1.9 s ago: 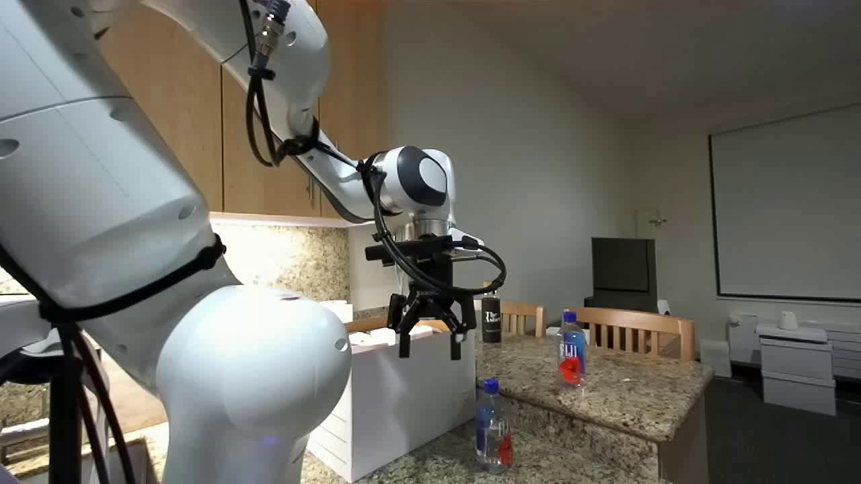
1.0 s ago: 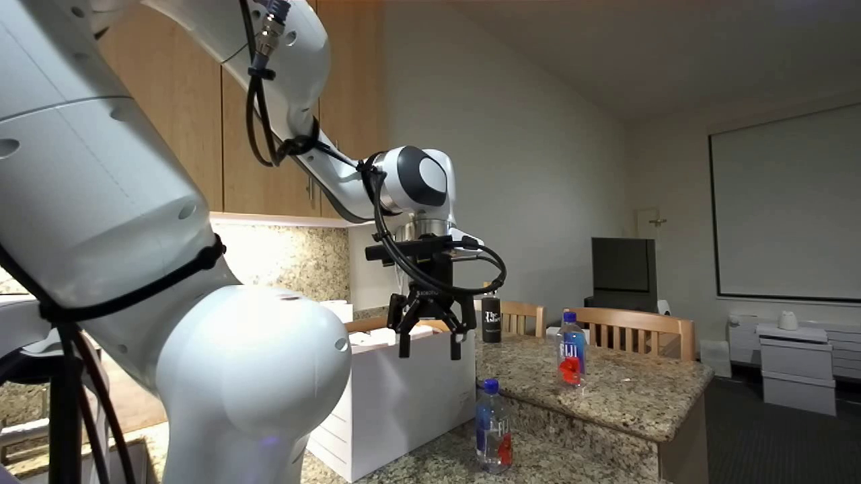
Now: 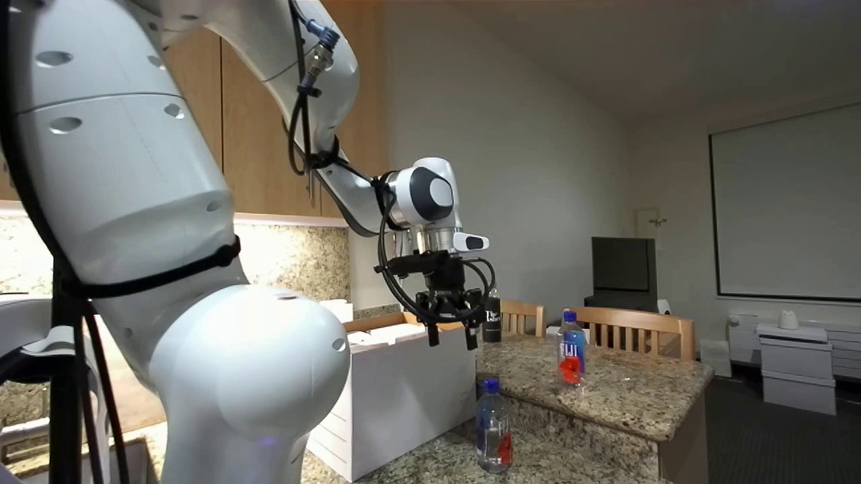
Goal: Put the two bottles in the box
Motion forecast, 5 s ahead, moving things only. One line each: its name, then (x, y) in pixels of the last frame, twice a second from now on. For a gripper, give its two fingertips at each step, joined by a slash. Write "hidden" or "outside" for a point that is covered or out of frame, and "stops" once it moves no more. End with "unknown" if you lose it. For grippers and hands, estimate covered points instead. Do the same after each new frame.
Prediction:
gripper: (472, 349)/(437, 347) (480, 359)/(448, 356) (490, 357)/(458, 353) (502, 369)/(470, 362) (505, 390)/(472, 379) (507, 392)/(488, 386) (498, 394)/(487, 389) (495, 383)/(492, 382) (482, 365)/(473, 363) (503, 370)/(480, 363) (507, 384)/(475, 374)

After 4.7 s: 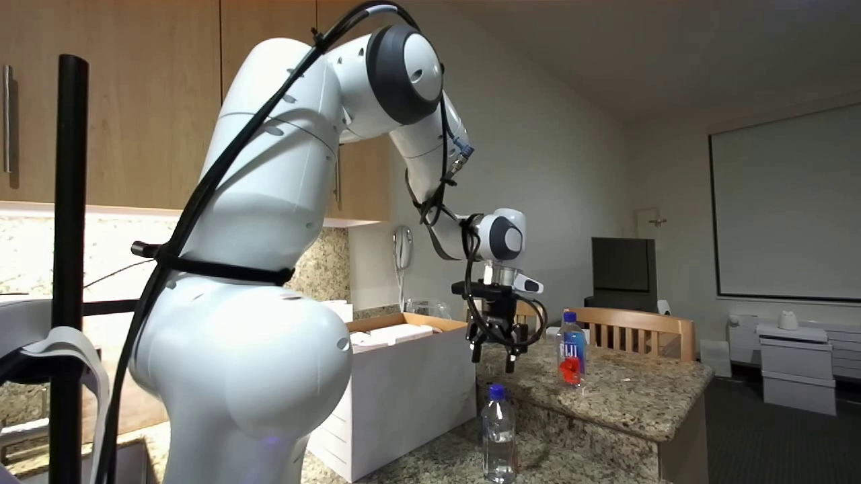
clear water bottle with blue cap: (499, 437) (499, 438) (499, 438) (499, 438) (499, 438) (493, 411) (483, 365) (462, 305) (449, 287) (447, 310) (447, 322)
gripper: (509, 373)/(478, 364) (507, 394)/(475, 383) (505, 401)/(483, 392) (506, 401)/(484, 392) (501, 402)/(489, 397) (501, 401)/(490, 397) (489, 344)/(478, 342) (461, 260)/(451, 261) (443, 245)/(433, 247) (445, 284)/(435, 285) (447, 298)/(438, 299)

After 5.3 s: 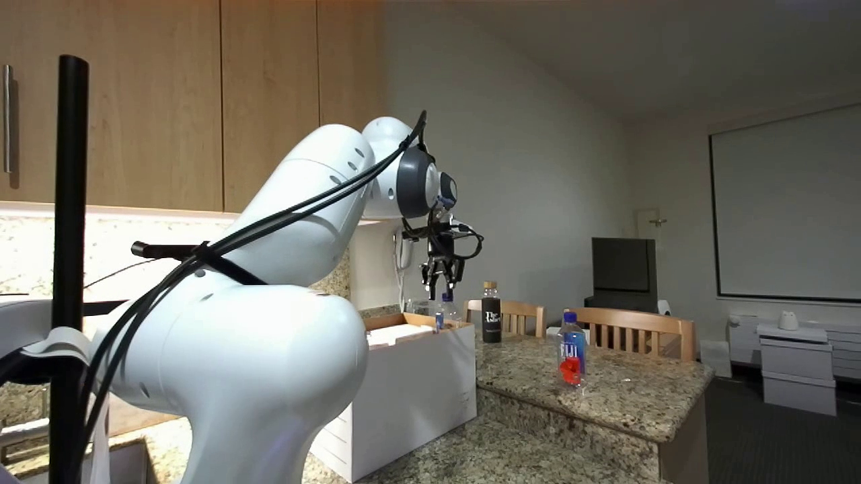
gripper: (450, 298)/(434, 300) (474, 277)/(449, 282) (525, 259)/(501, 264) (577, 275)/(551, 277) (573, 316)/(547, 314) (570, 320)/(545, 318) (570, 329)/(544, 327) (573, 326)/(547, 321) (578, 325)/(554, 316) (578, 325)/(564, 319) (575, 325)/(574, 324)

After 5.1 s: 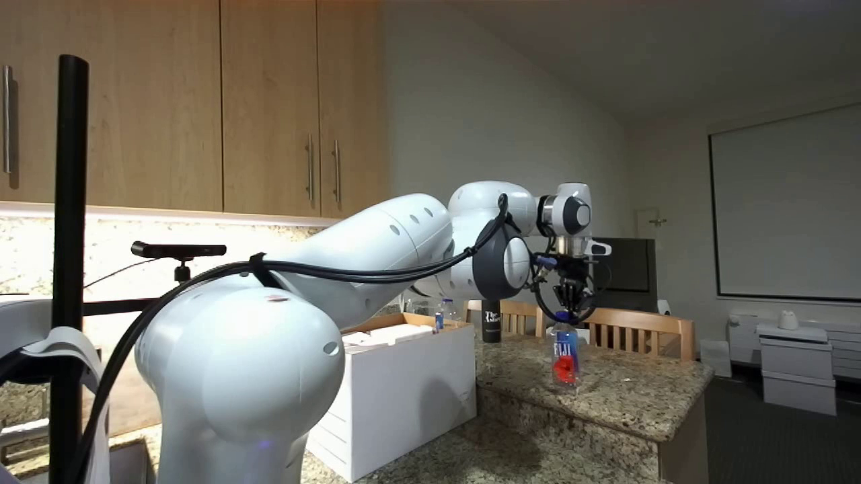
Fiji water bottle with blue cap: (565, 351) (564, 352) (562, 354) (560, 355) (554, 353) (537, 336) (511, 290) (486, 261) (496, 245) (508, 256) (510, 262)
gripper: (576, 325)/(574, 325) (581, 329)/(570, 325) (573, 332)/(553, 326) (565, 333)/(553, 330) (562, 333)/(553, 331) (548, 314)/(539, 314) (521, 265)/(513, 266) (492, 233)/(483, 236) (502, 212)/(493, 216) (525, 228)/(515, 232) (524, 235)/(515, 238)

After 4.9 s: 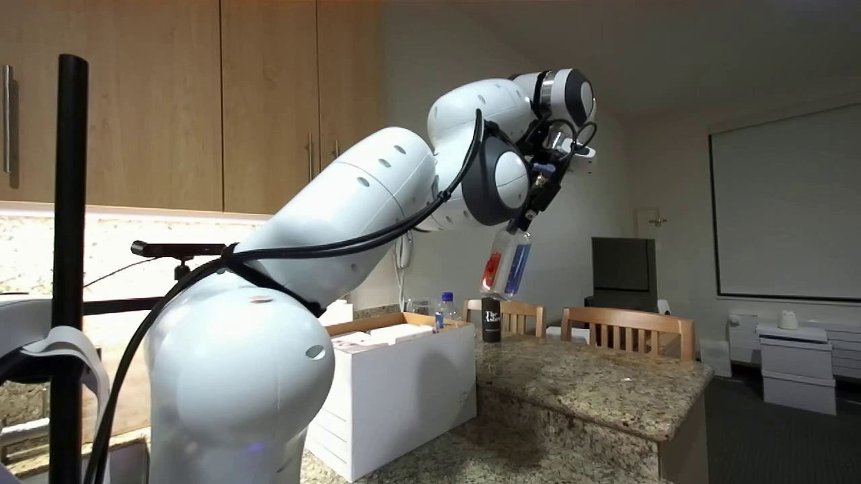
Fiji water bottle with blue cap: (507, 259) (517, 268) (507, 229) (494, 187) (483, 174) (476, 198) (463, 244) (439, 296) (426, 294) (437, 294) (435, 289)
gripper: (522, 229)/(512, 233) (528, 245)/(520, 246) (507, 207)/(499, 209) (493, 160)/(486, 164) (482, 135)/(475, 142) (484, 162)/(475, 166) (494, 219)/(481, 218) (466, 273)/(452, 269) (450, 269)/(435, 266) stops

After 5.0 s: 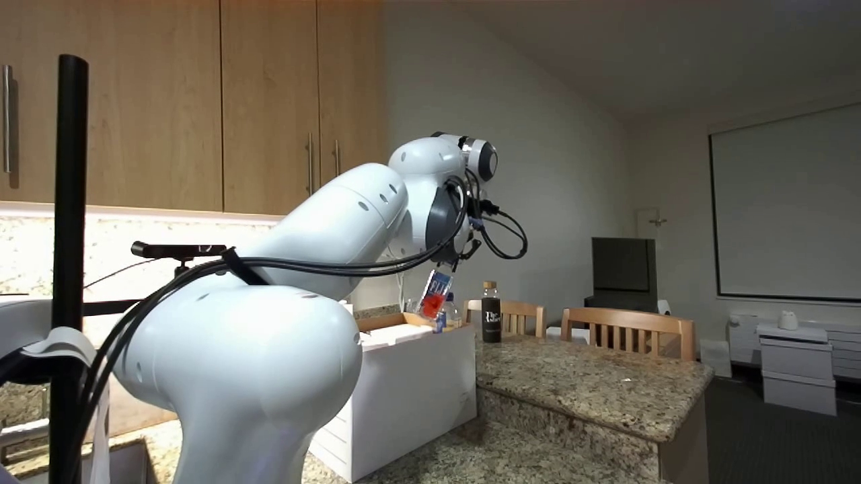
Fiji water bottle with blue cap: (435, 289) (414, 287) (405, 289) (413, 292) (413, 293) (407, 303) (406, 311) (419, 313) (427, 314) (424, 317) (423, 323)
gripper: (454, 272)/(441, 267) (435, 266)/(422, 261) (426, 269)/(413, 264) (430, 271)/(417, 268) (431, 272)/(418, 269) (422, 286)/(408, 285) (414, 290)/(401, 290) (430, 292)/(417, 293) (438, 292)/(425, 293) (433, 296)/(420, 296) (436, 298)/(417, 298)

